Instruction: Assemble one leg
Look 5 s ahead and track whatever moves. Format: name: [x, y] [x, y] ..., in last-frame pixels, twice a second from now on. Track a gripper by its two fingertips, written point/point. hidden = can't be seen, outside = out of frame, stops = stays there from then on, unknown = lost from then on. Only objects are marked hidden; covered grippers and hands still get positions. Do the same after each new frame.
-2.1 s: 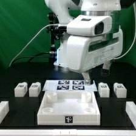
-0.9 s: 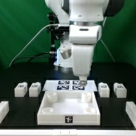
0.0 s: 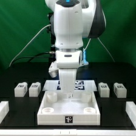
white square tabletop: [69, 108] [67, 106] [67, 106] [76, 108] [98, 114] [102, 116] stops
robot gripper: [70, 99]/[69, 89] [70, 95]/[70, 93] [70, 95]/[70, 93] [77, 98]/[77, 96] [96, 104]/[95, 102] [99, 106]/[99, 104] [99, 110]/[98, 100] [99, 111]/[97, 99] [99, 101]/[97, 91] [104, 93]/[122, 85] [105, 90]/[129, 84]

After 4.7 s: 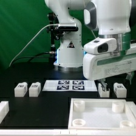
white table leg with tags: [120, 90] [120, 90] [120, 90] [120, 90] [120, 90] [120, 90] [120, 90] [122, 90] [124, 89] [122, 81] [121, 73]
robot gripper: [105, 91]/[129, 84] [105, 90]/[129, 84] [105, 89]/[129, 84] [106, 88]/[131, 84] [109, 87]/[133, 84] [114, 89]/[135, 87] [115, 90]/[135, 90] [116, 91]/[133, 91] [118, 90]/[130, 89] [116, 81]/[128, 80] [114, 72]/[127, 70]

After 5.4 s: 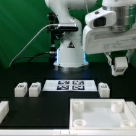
white table leg with tags: [119, 67] [103, 66] [109, 79] [130, 97] [129, 103] [129, 107] [130, 108] stops
robot gripper: [112, 65]/[126, 63] [94, 62]/[112, 61] [99, 76]/[116, 74] [119, 94]/[135, 91] [119, 99]/[135, 96] [119, 103]/[135, 100] [119, 105]/[135, 103] [114, 107]/[135, 105] [113, 108]/[135, 105] [116, 108]/[135, 102] [117, 107]/[135, 101]

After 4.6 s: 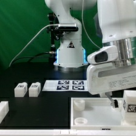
white table leg with tags: [130, 109] [131, 109] [131, 109] [131, 109] [131, 109] [129, 108] [127, 108] [128, 109] [129, 110] [131, 110] [131, 110]
robot gripper: [117, 108]/[135, 102] [117, 107]/[135, 101] [115, 100]/[135, 95] [113, 98]/[135, 93] [111, 99]/[135, 95] [114, 100]/[135, 97] [118, 102]/[135, 100] [122, 100]/[135, 103] [126, 99]/[133, 106] [122, 98]/[134, 105] [120, 100]/[135, 105]

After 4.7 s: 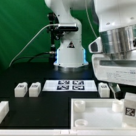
white square tabletop: [103, 116] [103, 116] [103, 115] [103, 115] [102, 113] [102, 113] [102, 113] [102, 113] [103, 115] [103, 116] [103, 116]
white table leg with tags: [131, 111] [131, 110] [131, 110] [130, 109] [129, 108] [129, 108] [129, 108] [129, 108] [131, 109] [132, 111] [131, 111]
robot gripper: [118, 99]/[135, 104] [122, 100]/[135, 106] [125, 102]/[135, 107] [128, 104]/[135, 109] [135, 103]/[132, 111] [132, 99]/[134, 109] [126, 96]/[135, 106] [113, 101]/[135, 104] [123, 103]/[135, 108] [129, 103]/[135, 109] [127, 99]/[135, 106]

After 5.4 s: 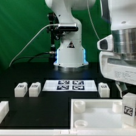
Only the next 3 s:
robot gripper: [125, 97]/[135, 104] [120, 104]/[135, 108] [124, 106]/[135, 111] [120, 106]/[135, 109] [115, 106]/[135, 107] [118, 106]/[135, 109] [126, 106]/[132, 112]

